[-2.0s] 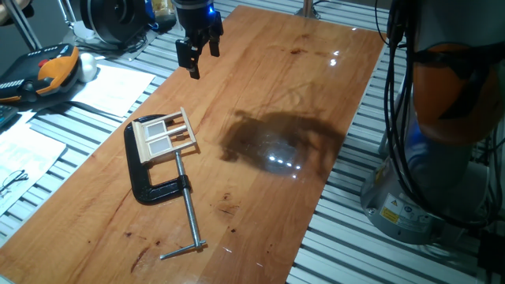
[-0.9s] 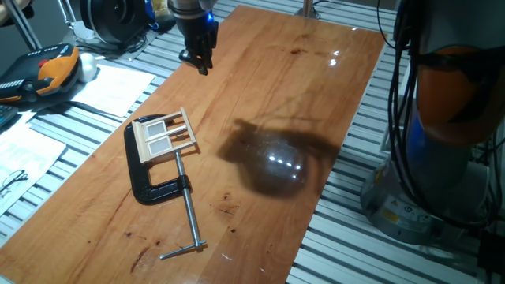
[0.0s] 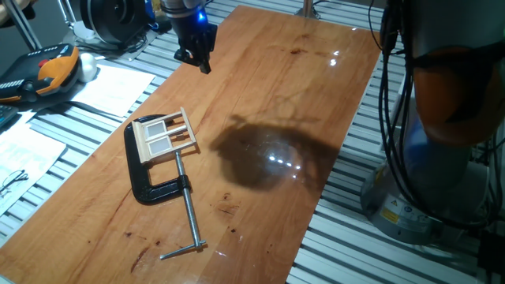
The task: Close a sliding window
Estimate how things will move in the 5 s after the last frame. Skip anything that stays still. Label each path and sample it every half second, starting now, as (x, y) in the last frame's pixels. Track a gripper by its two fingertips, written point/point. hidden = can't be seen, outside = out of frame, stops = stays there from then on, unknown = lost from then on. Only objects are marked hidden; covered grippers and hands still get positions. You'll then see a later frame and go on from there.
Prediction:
gripper: (205, 69)/(205, 69) (206, 70)/(206, 70) (206, 71)/(206, 71) (202, 77)/(202, 77) (193, 89)/(193, 89) (182, 104)/(182, 104) (174, 113)/(174, 113) (167, 122)/(167, 122) (168, 127)/(168, 127) stops

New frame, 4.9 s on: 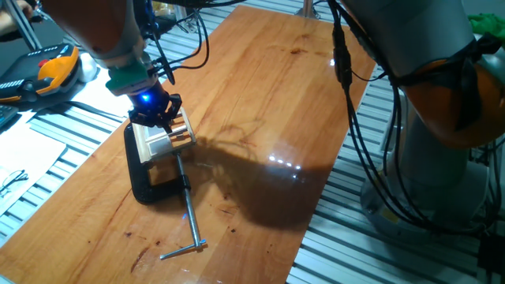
gripper: (167, 127)/(167, 127) (167, 127)/(167, 127) (165, 131)/(165, 131) (163, 131)/(163, 131) (163, 139)/(163, 139) stops

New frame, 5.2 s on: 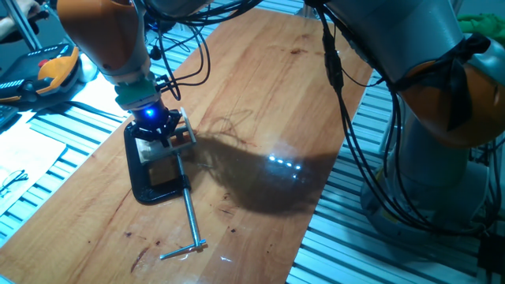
gripper: (164, 142)/(164, 142) (164, 142)/(164, 142) (165, 141)/(165, 141) (166, 141)/(166, 141) (167, 140)/(167, 140) (168, 139)/(168, 139) (169, 138)/(169, 138) stops

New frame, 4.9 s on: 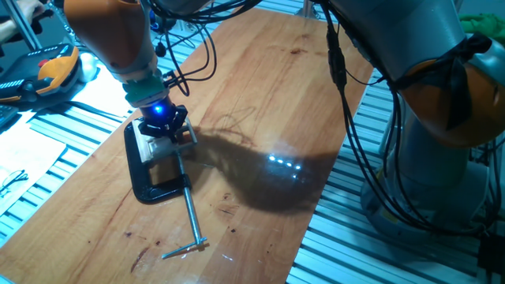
gripper: (172, 138)/(172, 138) (174, 137)/(174, 137) (170, 134)/(170, 134) (172, 135)/(172, 135) (172, 136)/(172, 136) (172, 137)/(172, 137) (173, 136)/(173, 136) (174, 136)/(174, 136) (175, 135)/(175, 135) (171, 136)/(171, 136) (160, 139)/(160, 139)

